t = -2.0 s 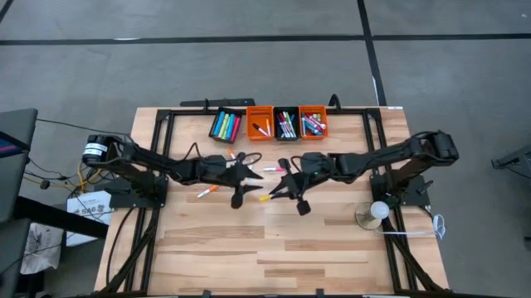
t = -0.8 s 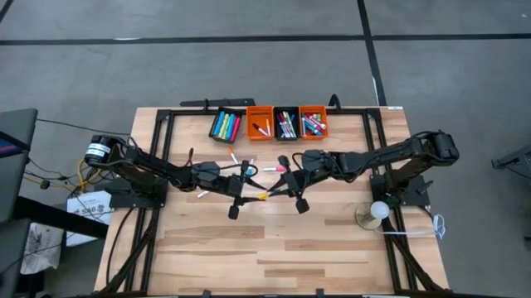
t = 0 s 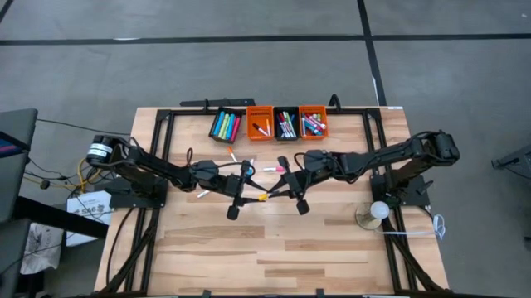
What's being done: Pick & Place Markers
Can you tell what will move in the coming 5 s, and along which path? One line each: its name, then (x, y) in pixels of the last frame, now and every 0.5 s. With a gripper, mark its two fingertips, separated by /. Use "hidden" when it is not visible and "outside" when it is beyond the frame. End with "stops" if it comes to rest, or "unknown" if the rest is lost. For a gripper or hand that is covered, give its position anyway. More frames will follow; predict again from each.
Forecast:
white marker with yellow cap: (269, 195) (268, 197) (269, 197) (269, 196) (268, 192) (266, 186) (266, 185) (265, 183) (265, 180) (255, 174) (255, 159)
robot's left gripper: (268, 193)/(265, 201) (268, 194)/(265, 202) (267, 197)/(265, 201) (267, 195)/(264, 204) (268, 190)/(264, 204) (268, 186)/(265, 200) (268, 187)/(267, 196) (269, 181)/(268, 188) (269, 181)/(268, 185) (270, 177)/(269, 181) (267, 150)/(268, 154)
robot's right gripper: (267, 193)/(267, 191) (266, 195)/(266, 193) (267, 193)/(266, 192) (266, 193)/(265, 191) (265, 190)/(264, 189) (264, 184)/(263, 182) (264, 185)/(264, 184) (264, 186)/(264, 184) (264, 185)/(263, 180) (266, 179)/(264, 168) (282, 166)/(280, 154)

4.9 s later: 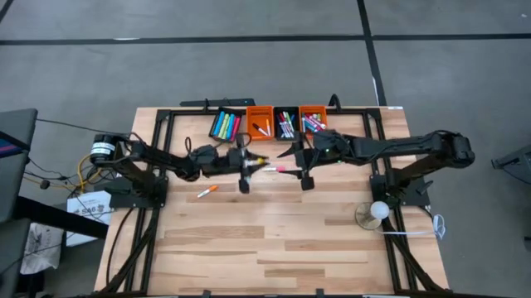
white marker with yellow cap: (255, 162) (258, 148) (257, 148) (257, 147) (257, 147) (257, 147) hidden hidden hidden hidden (257, 147)
robot's left gripper: (269, 160)/(270, 164) (254, 115)/(254, 115) (260, 121)/(260, 121) (251, 131)/(251, 133) (241, 131)/(241, 132) stops
robot's right gripper: (279, 170)/(277, 157) (282, 152)/(282, 142) (272, 159)/(271, 151) (268, 158)/(266, 150) (265, 155)/(263, 150) (268, 141)/(267, 136) (267, 150)/(265, 146) (267, 153)/(265, 148) (254, 145)/(255, 140) (264, 147)/(263, 142) (269, 141)/(266, 137)

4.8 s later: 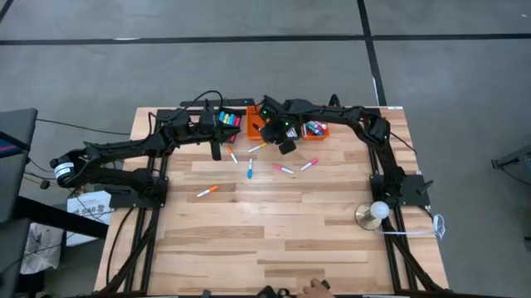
robot's left gripper: (240, 129)/(240, 130) (240, 129)/(240, 130) (252, 139)/(252, 141) (259, 144)/(260, 145) (259, 151)/(260, 154) (258, 149)/(259, 152) (256, 151)/(258, 154) (259, 157)/(259, 157) (262, 154)/(262, 156) (262, 145)/(263, 147) (261, 144)/(262, 148)
robot's right gripper: (271, 141)/(269, 137) (263, 139)/(260, 135) (273, 149)/(270, 145) (282, 142)/(280, 137) (289, 138)/(286, 132) stops

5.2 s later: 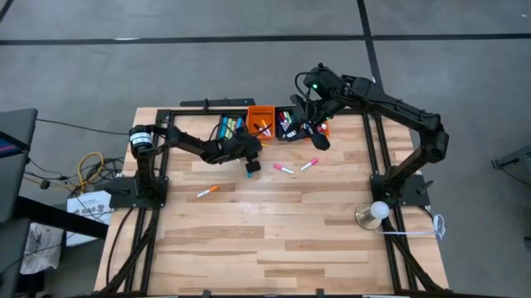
white marker with yellow cap: (258, 145) hidden hidden hidden (264, 159) stops
robot's left gripper: (261, 145)/(262, 148) (264, 145)/(265, 149) (262, 145)/(263, 148) (264, 149)/(265, 152) (271, 155)/(272, 159) (267, 158)/(267, 162) (262, 154)/(263, 160) (264, 156)/(265, 162) (265, 159)/(265, 162) (266, 159)/(266, 161) (272, 155)/(272, 157)
robot's right gripper: (289, 141)/(286, 135) (289, 141)/(286, 135) (289, 141)/(286, 136) (290, 142)/(287, 136) (290, 142)/(287, 136) (290, 142)/(287, 136) (290, 142)/(287, 136) (290, 142)/(287, 136) (290, 142)/(287, 137) (290, 142)/(286, 136) (283, 126)/(282, 119)

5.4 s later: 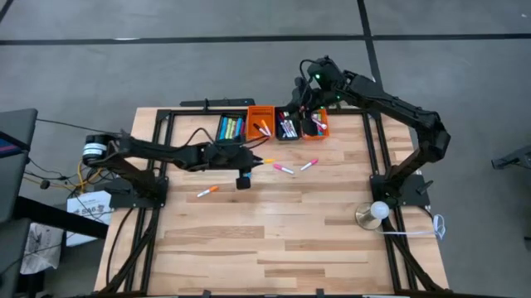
robot's right gripper: (283, 119)/(282, 113) (275, 138)/(272, 133) (278, 149)/(275, 143) (282, 147)/(279, 142) (269, 167)/(265, 162) (262, 171)/(259, 166) (258, 169)/(255, 163) (261, 172)/(256, 165) (257, 171)/(250, 160) (262, 175)/(255, 167) (262, 173)/(254, 162)

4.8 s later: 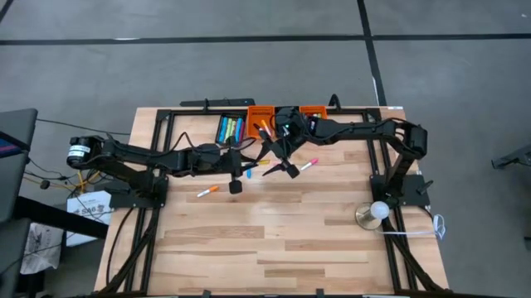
robot's right gripper: (263, 173)/(254, 162) (263, 169)/(256, 159) (266, 164)/(259, 153) (262, 171)/(255, 161) (261, 174)/(255, 166) (258, 169)/(258, 169) (269, 159)/(266, 155) (277, 166)/(268, 154) (273, 174)/(263, 163) (270, 178)/(261, 168) (269, 178)/(261, 170)

